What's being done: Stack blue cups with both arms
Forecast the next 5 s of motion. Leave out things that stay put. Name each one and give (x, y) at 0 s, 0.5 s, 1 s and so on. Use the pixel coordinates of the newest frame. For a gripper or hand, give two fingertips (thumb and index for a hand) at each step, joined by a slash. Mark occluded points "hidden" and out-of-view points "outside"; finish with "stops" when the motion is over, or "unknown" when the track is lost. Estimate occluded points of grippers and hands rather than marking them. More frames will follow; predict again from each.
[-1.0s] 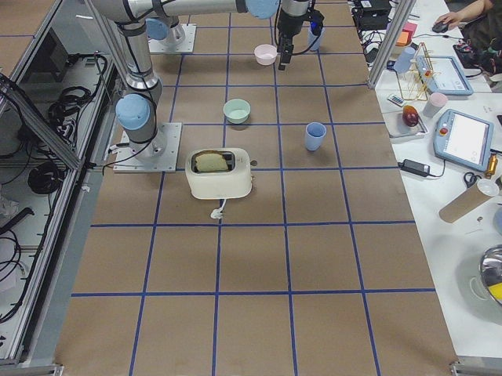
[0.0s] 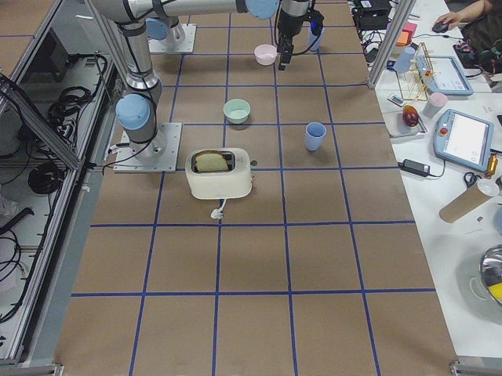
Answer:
blue cup: (315, 136) (315, 136) (315, 136) (315, 136) (315, 136) (315, 136) (315, 136) (315, 136) (315, 136) (314, 136) (312, 124)
blue cup: (315, 38) (315, 38) (315, 38) (315, 38) hidden hidden hidden (280, 74) stops
right gripper: (282, 70)/(281, 62) (285, 73)/(285, 64) (288, 76)/(288, 66) (296, 80)/(296, 71) (314, 105)/(313, 95) (327, 129)/(326, 119) (324, 139)/(323, 128) (322, 148)/(320, 138) (315, 150)/(314, 141) (314, 147)/(314, 139) (312, 130)/(313, 123)
left gripper: outside outside outside outside outside (304, 48)/(304, 41) (294, 51)/(294, 44) (284, 54)/(284, 46) outside outside outside

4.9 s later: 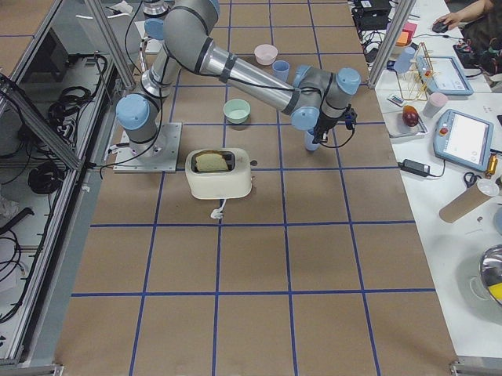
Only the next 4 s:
blue cup: (314, 136) (307, 94) (299, 70) (290, 62) (282, 53) (281, 55) (281, 62) (281, 67) (281, 67)
right gripper: (315, 143)/(315, 136) (306, 99)/(307, 92) (297, 74)/(299, 67) (288, 65)/(290, 58) (280, 56)/(281, 50) (278, 57)/(280, 50) (278, 60)/(280, 54) (281, 64)/(282, 57) (291, 67)/(291, 60)
human hand: (446, 29)/(435, 24) (448, 30)/(436, 25) (449, 30)/(436, 26) (449, 30)/(436, 26) (449, 30)/(435, 26) (449, 30)/(435, 26) (449, 30)/(435, 26) (447, 28)/(434, 23) (437, 20)/(426, 11)

